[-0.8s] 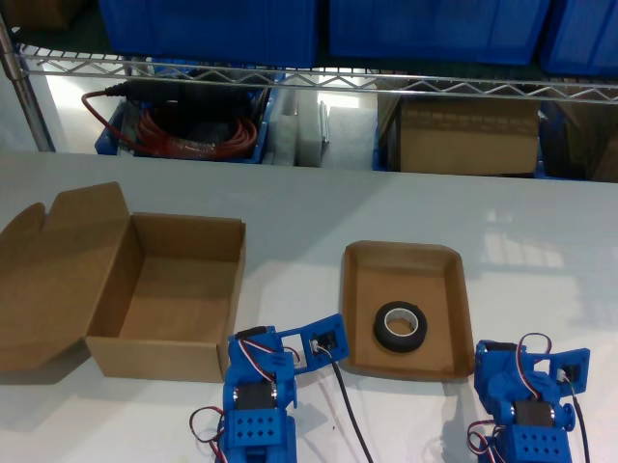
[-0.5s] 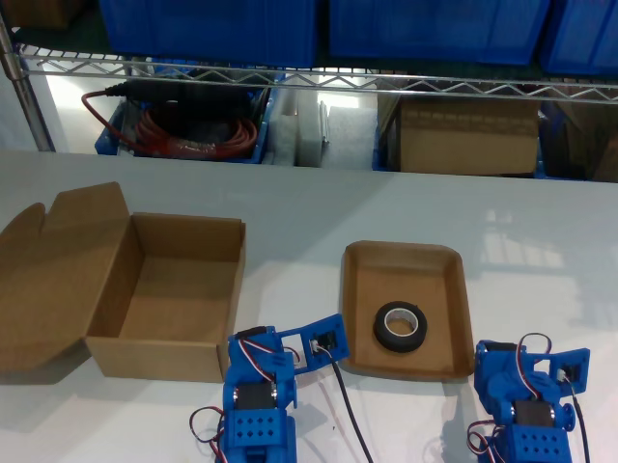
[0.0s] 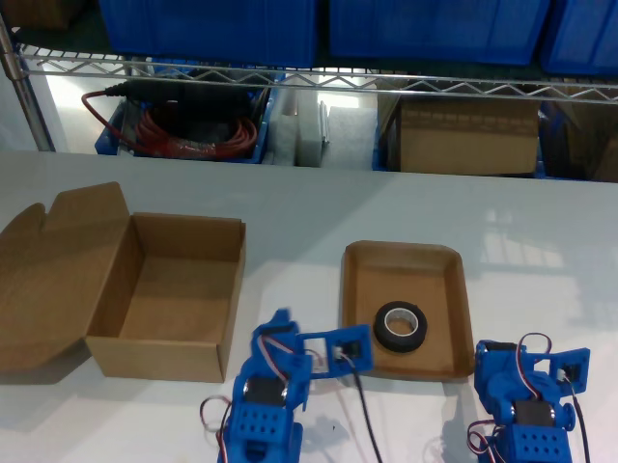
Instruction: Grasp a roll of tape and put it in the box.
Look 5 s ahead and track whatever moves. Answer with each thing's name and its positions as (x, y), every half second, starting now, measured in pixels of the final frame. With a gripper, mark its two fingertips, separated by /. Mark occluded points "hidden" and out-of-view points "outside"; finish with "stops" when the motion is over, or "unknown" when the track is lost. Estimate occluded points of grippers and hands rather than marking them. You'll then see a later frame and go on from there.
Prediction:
black tape roll: (400, 327) (400, 327) (401, 329) (399, 330) (361, 270) (272, 232) (171, 248) (177, 304) (179, 316) stops
left gripper: (278, 312)/(288, 312) (361, 284)/(388, 275) (388, 310)/(415, 296) (393, 318)/(408, 309) (352, 270)/(365, 268) (266, 242)/(279, 241) (175, 258)/(188, 251) (172, 265)/(209, 242) (200, 250)/(230, 231) (218, 281)/(241, 267) (236, 312)/(252, 303)

